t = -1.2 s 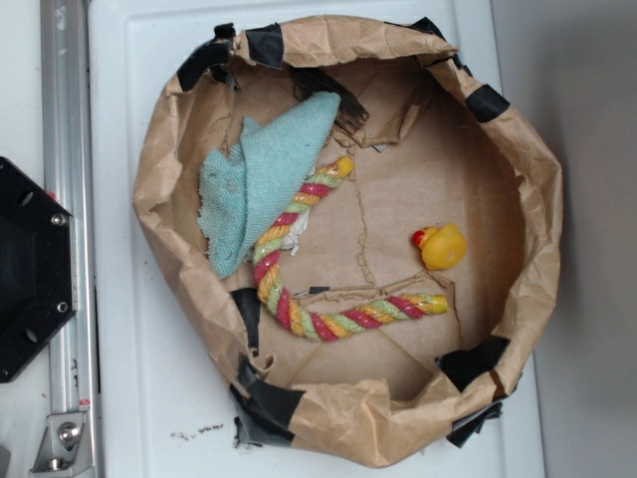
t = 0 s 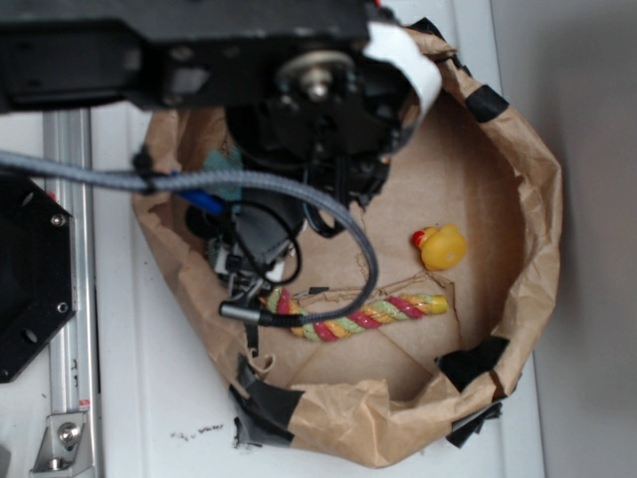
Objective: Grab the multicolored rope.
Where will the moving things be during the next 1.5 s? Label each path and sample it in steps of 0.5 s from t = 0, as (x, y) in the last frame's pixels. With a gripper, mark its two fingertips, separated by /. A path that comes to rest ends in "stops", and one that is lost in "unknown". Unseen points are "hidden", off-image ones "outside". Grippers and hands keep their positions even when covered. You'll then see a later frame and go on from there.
black robot gripper: (343, 207)/(363, 139) (349, 281)/(366, 204) (353, 329)/(362, 254) (358, 329)/(364, 279)

